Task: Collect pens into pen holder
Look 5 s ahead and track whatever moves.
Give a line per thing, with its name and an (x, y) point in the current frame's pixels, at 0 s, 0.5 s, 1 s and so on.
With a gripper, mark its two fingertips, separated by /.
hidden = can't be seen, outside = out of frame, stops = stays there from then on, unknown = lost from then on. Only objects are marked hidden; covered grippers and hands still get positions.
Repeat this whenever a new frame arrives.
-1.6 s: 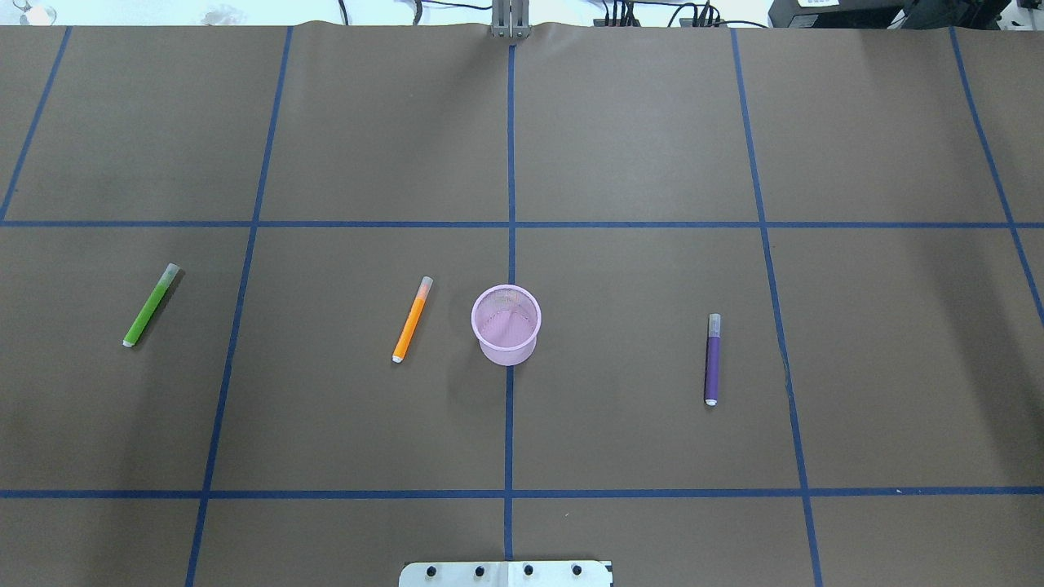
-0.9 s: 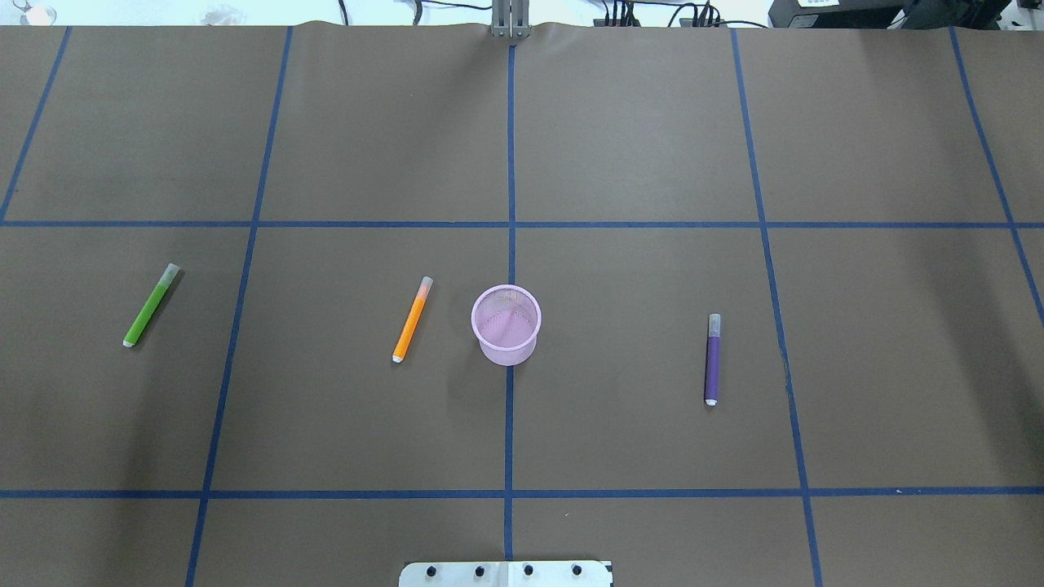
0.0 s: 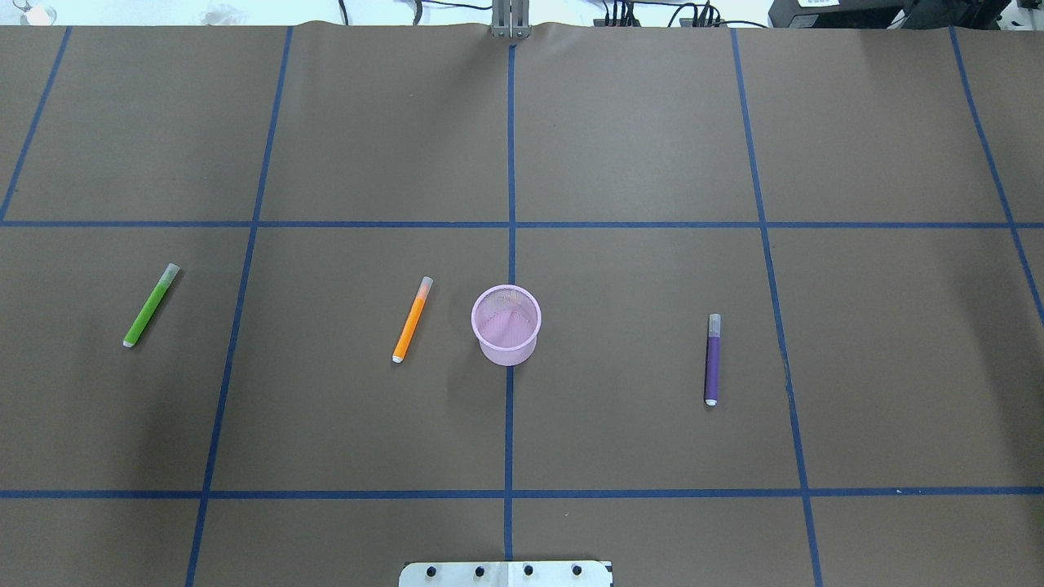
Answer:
robot's right gripper: outside outside outside outside outside outside outside outside outside (1038, 145)/outside (885, 98)/(895, 95)

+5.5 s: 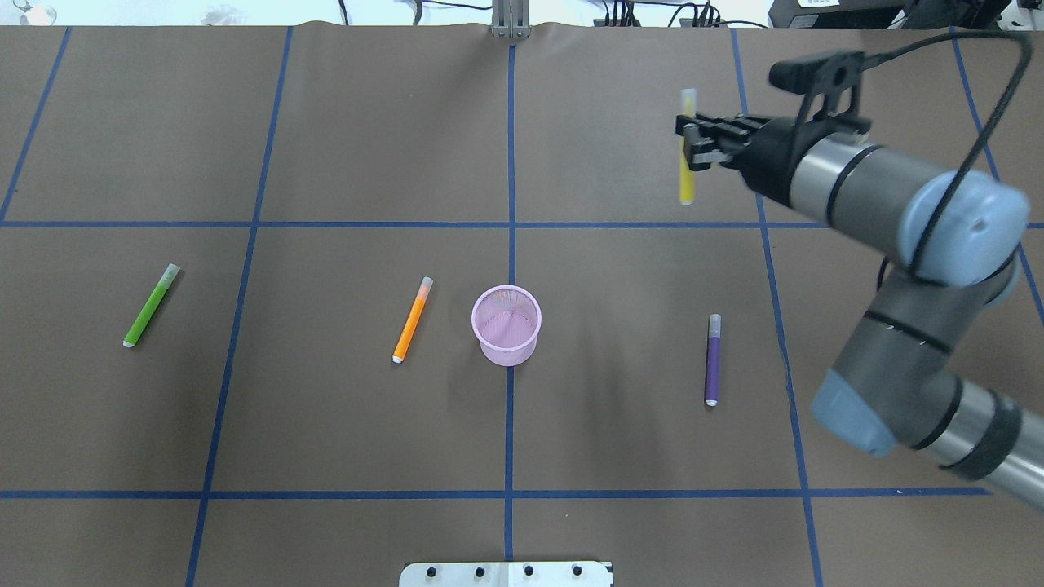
yellow highlighter pen: (687, 147) (558, 207) (522, 270) (518, 288) (515, 307) (512, 323) stops
robot's left gripper: outside outside outside outside outside outside (40, 202)/(91, 220) (133, 245)/(181, 259) (162, 260)/(199, 273) (170, 268)/(192, 275) (167, 275)/(180, 280)
robot's right gripper: (676, 125)/(687, 122) (539, 192)/(551, 189) (514, 256)/(526, 252) (505, 276)/(519, 271) (474, 278)/(533, 260) (495, 215)/(560, 199) (619, 142)/(682, 137) (757, 105)/(819, 98) (782, 101)/(844, 94) stops

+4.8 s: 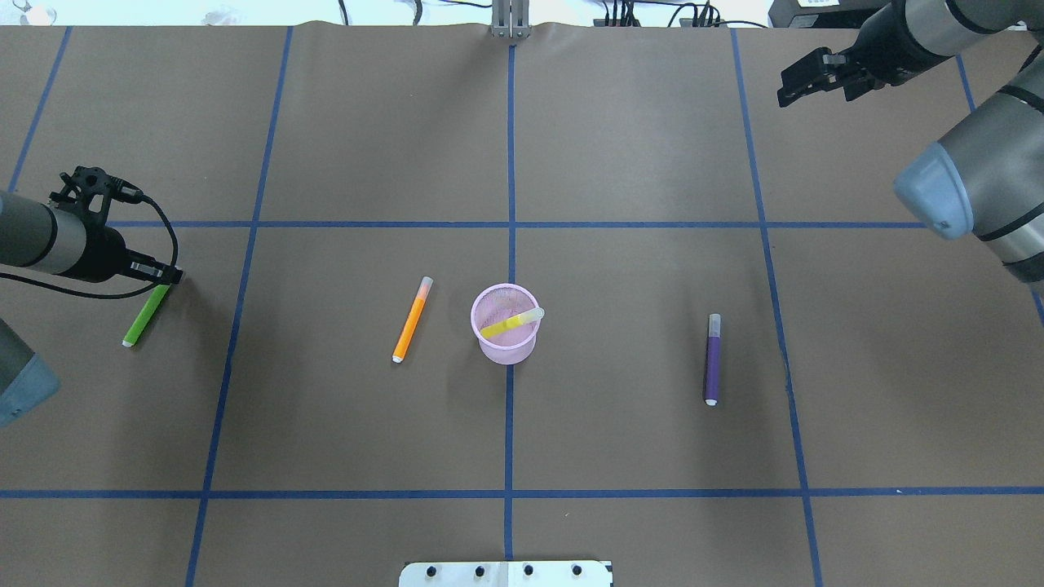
green highlighter pen: (152, 305) (152, 305) (157, 301) (188, 270) (280, 208) (451, 246) (514, 263) (511, 279) (511, 305) stops
robot's left gripper: (166, 273)/(183, 279) (169, 277)/(177, 280) (172, 273)/(180, 276) (208, 233)/(216, 237) (323, 165)/(331, 170) (468, 212)/(476, 219) (520, 224)/(529, 231) (518, 234)/(526, 241) (503, 230)/(537, 262) (494, 228)/(541, 272) (436, 210)/(489, 252)

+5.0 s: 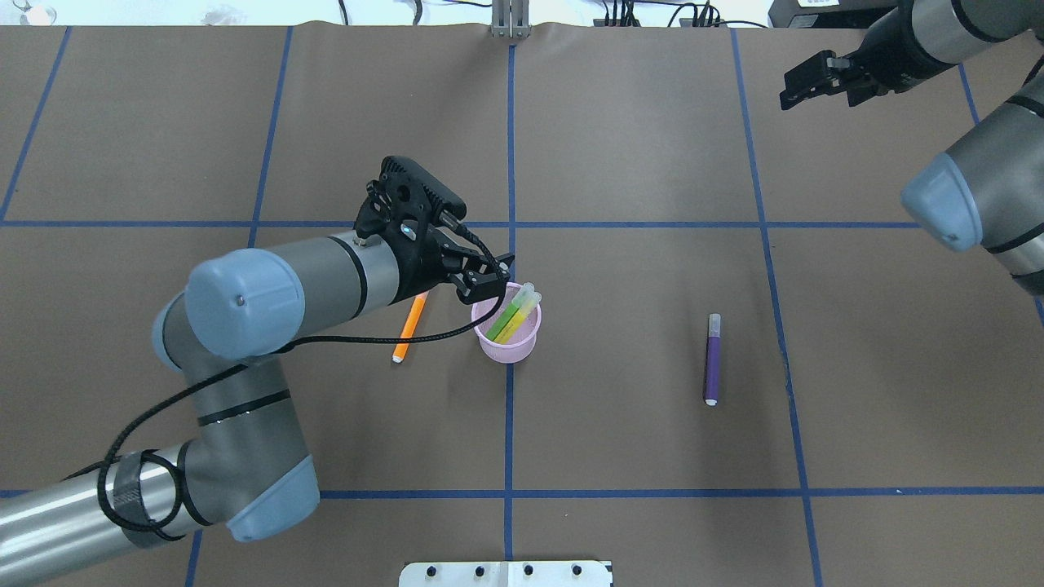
purple highlighter pen: (713, 359) (713, 359) (713, 359) (713, 359) (713, 359) (714, 358) (705, 341) (644, 264) (590, 232) (542, 250) hidden
robot's left gripper: (440, 210)/(493, 253) (324, 178)/(383, 212) (281, 156)/(344, 185) (281, 155)/(345, 184) (284, 157)/(348, 187) stops
robot's right gripper: (780, 111)/(842, 108) (721, 191)/(785, 197) (708, 285)/(770, 294) (695, 330)/(746, 335) (703, 339)/(732, 342) (711, 343)/(722, 344) (703, 316)/(714, 317) (645, 235)/(656, 236) (567, 217)/(580, 218) (524, 248)/(537, 249) (498, 253)/(543, 256)

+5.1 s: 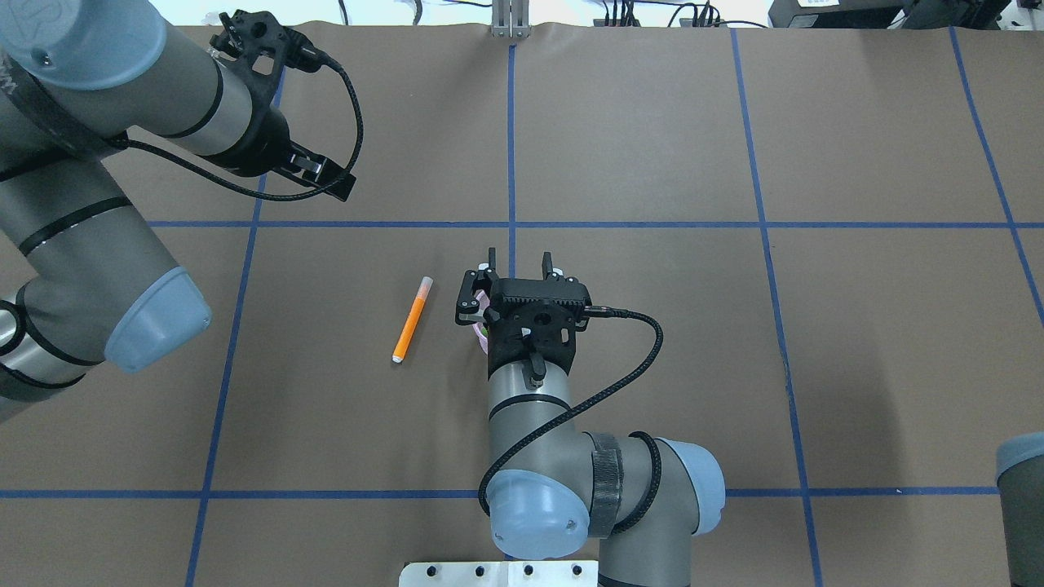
orange highlighter pen: (413, 320) (413, 320) (413, 320) (413, 320) (413, 320) (415, 320) (417, 321) (425, 309) (435, 293) (479, 248) (516, 250)
robot's left gripper: (284, 165)/(346, 193) (296, 183)/(357, 210) (338, 233)/(398, 260) (373, 255)/(427, 280) (397, 280)/(446, 299) (408, 301)/(446, 314) (411, 305)/(442, 316) (425, 306)/(434, 310) (448, 262)/(458, 267) (500, 219)/(509, 225) (527, 235)/(535, 242)
robot's right gripper: (489, 254)/(546, 258) (499, 226)/(569, 234) (602, 160)/(670, 165) (733, 107)/(802, 105) (770, 103)/(838, 100) stops

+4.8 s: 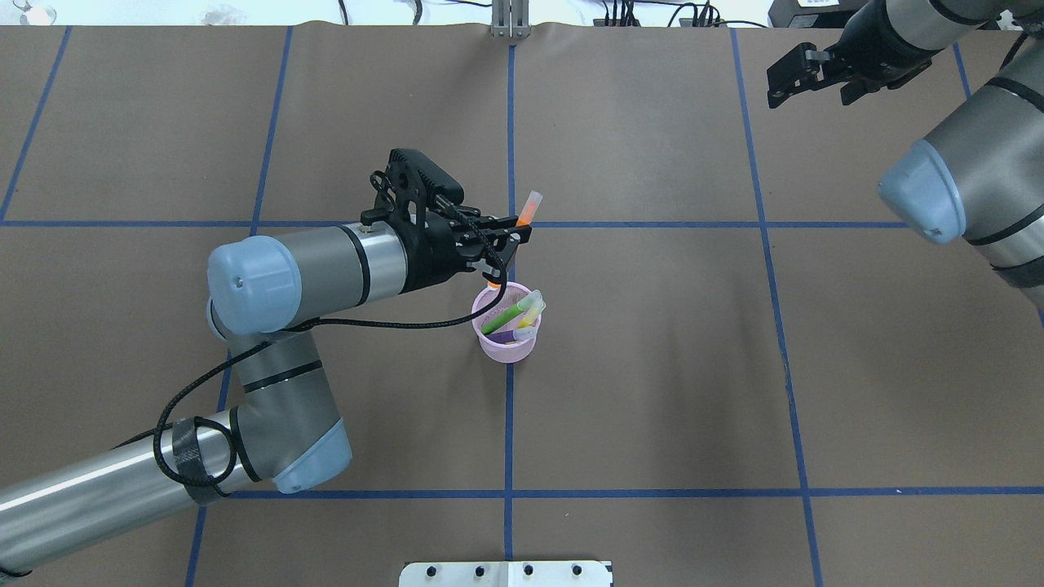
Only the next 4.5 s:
orange highlighter pen: (514, 241) (521, 269) (511, 300) stops
robot's left gripper: (522, 226)/(530, 233) (531, 251)/(539, 258) (515, 245)/(550, 278) (498, 231)/(543, 270) (403, 172)/(452, 206) (203, 127)/(250, 166) outside/(9, 151) outside outside outside
robot's right gripper: (773, 102)/(841, 98) (773, 102)/(840, 98) (772, 102)/(840, 97) (785, 93)/(853, 87) (868, 88)/(935, 77) (1000, 115)/outside outside outside stops

